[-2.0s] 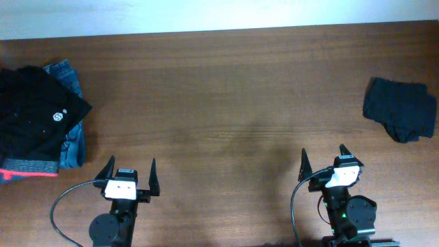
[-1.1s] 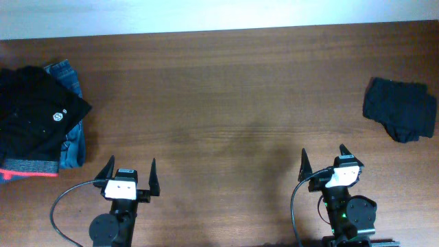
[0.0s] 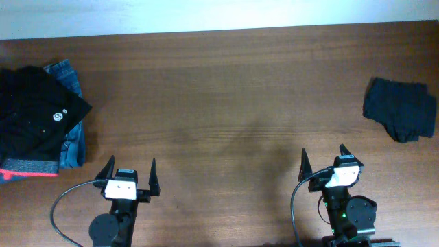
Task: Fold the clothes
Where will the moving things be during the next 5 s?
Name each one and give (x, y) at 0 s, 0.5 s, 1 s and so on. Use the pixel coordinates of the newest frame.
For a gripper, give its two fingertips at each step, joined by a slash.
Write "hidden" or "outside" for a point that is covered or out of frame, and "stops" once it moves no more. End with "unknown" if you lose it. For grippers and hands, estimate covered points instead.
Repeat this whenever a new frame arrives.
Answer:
dark T-shirt with white logo: (400, 108) (400, 108) (400, 108) (400, 108) (400, 108) (400, 108) (398, 106) (360, 55) (316, 70) (345, 79) (375, 90)
robot's left gripper: (114, 158)/(152, 161) (113, 157)/(152, 159) (105, 143)/(146, 144) (110, 120)/(149, 122) (110, 116)/(149, 118) stops
robot's right gripper: (304, 150)/(340, 146) (305, 149)/(340, 147) (314, 124)/(352, 124) (321, 95)/(358, 97) (388, 122)/(418, 140) (390, 132)/(412, 147) (399, 125)/(399, 125) (367, 6)/(368, 6) (362, 13)/(362, 13) outside outside

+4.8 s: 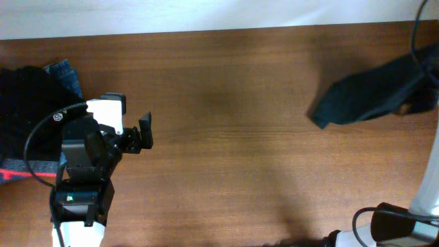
dark T-shirt with white logo: (381, 91) (367, 87) (312, 97) (278, 104) (278, 104) (278, 104) (278, 104) (278, 105) (264, 107) (257, 121) (257, 121)
robot's left gripper: (109, 113)/(148, 115) (109, 113)/(148, 115) (109, 113)/(148, 115) (113, 109)/(152, 111) (132, 107)/(165, 111) (133, 107)/(167, 112) (133, 107)/(167, 112) (133, 107)/(167, 112) (133, 107)/(167, 112) (135, 107)/(168, 112) (161, 120)/(191, 127)
robot's right gripper: outside (437, 12)/(437, 12) (244, 64)/(262, 49) (296, 54)/(329, 44) (289, 72)/(308, 70) (277, 87)/(293, 87) (276, 87)/(290, 88) (282, 94)/(282, 94) (234, 91)/(234, 91) (225, 104)/(234, 96) (300, 79)/(313, 76)

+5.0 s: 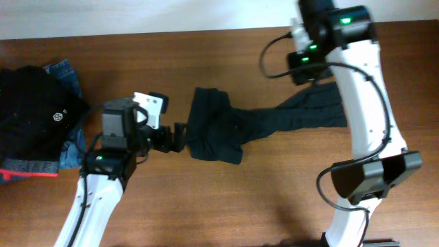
dark T-shirt with white logo: (257, 121) (257, 121) (257, 121) (257, 121) (257, 121) (257, 121) (257, 121) (257, 121) (252, 121) (239, 120) (226, 120)
robot's left gripper: (161, 120)/(191, 127) (200, 154)/(220, 145) (212, 153)/(227, 146) (208, 152)/(224, 144) (210, 146)/(224, 138) (209, 150)/(223, 141) (214, 149)/(225, 141) (219, 144)/(219, 144) (197, 123)/(197, 123) (166, 102)/(166, 102) (163, 103)/(163, 103)
robot's right gripper: (300, 79)/(313, 76) (331, 76)/(345, 76) (331, 77)/(345, 76) (331, 77)/(345, 76) (331, 77)/(345, 76) (331, 77)/(345, 77) (331, 77)/(345, 77) (331, 77)/(345, 77) (335, 78)/(348, 78) (327, 93)/(340, 93) (290, 111)/(301, 108)

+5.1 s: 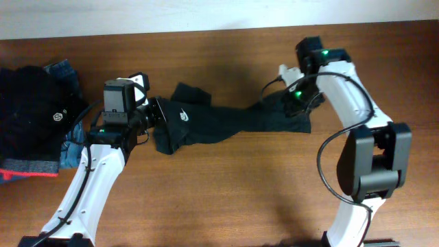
dark T-shirt with white logo: (224, 119) (224, 119) (224, 119) (224, 119) (224, 119) (223, 95) (237, 78) (231, 88) (235, 97) (236, 42) (219, 65)
robot's left gripper: (163, 103)/(163, 103) (162, 104)/(162, 104) (162, 104)/(162, 104) (162, 104)/(162, 104) (162, 104)/(162, 104) (157, 71)/(157, 71) (142, 37)/(142, 37) (119, 48)/(119, 48) (135, 41)/(135, 41) (143, 1)/(143, 1) (157, 88)/(157, 88)
robot's right gripper: (285, 115)/(296, 111) (284, 124)/(294, 117) (282, 121)/(293, 115) (281, 121)/(291, 114) (286, 119)/(286, 118) (309, 63)/(309, 63) (338, 48)/(340, 48) (358, 54)/(360, 53) (350, 43)/(352, 43) (333, 14)/(333, 14) (332, 89)/(334, 88)

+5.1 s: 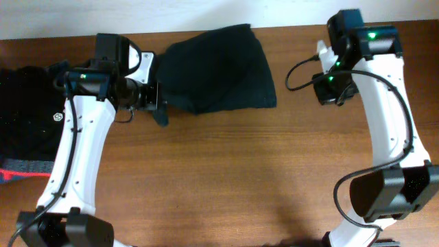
dark T-shirt with white logo: (214, 74) (214, 75) (214, 75) (214, 75) (219, 80) (227, 88) (233, 98) (239, 102) (246, 98) (242, 79) (238, 60)
robot's left gripper: (158, 96)/(158, 96) (160, 104)/(160, 104) (159, 103)/(159, 103) (159, 103)/(159, 103) (152, 103)/(152, 103) (148, 104)/(148, 104) (150, 112)/(150, 112) (162, 103)/(162, 103) (150, 84)/(150, 84) (145, 68)/(145, 68) (153, 13)/(153, 13)
robot's right gripper: (329, 98)/(331, 98) (301, 95)/(310, 94) (267, 105)/(279, 102) (270, 105)/(271, 105) (291, 107)/(291, 107) (322, 116)/(322, 116) (328, 132)/(328, 132) (332, 123)/(332, 123) (363, 95)/(364, 95) (373, 66)/(374, 66) (342, 35)/(343, 35)

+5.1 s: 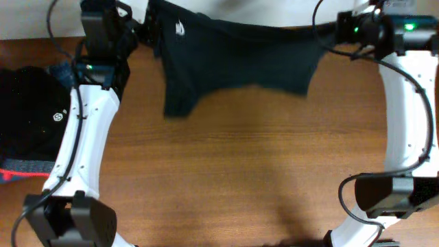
dark T-shirt with white logo: (237, 56) (244, 69) (237, 108) (238, 111) (236, 111) stops
robot's left gripper: (151, 4)/(151, 4) (157, 74)/(157, 74) (162, 111)/(162, 111) (164, 119)/(164, 119) (163, 114)/(163, 114) (162, 105)/(162, 105) (160, 112)/(165, 113) (154, 100)/(164, 102) (148, 78)/(169, 81) (136, 43)/(167, 45) (156, 64)/(182, 64)
robot's right gripper: (347, 25)/(347, 25) (349, 71)/(349, 71) (335, 133)/(335, 133) (332, 134)/(332, 134) (327, 121)/(330, 121) (321, 122)/(323, 122) (314, 112)/(328, 112) (315, 112)/(327, 112) (304, 92)/(328, 92) (302, 58)/(333, 56) (289, 67)/(316, 66)

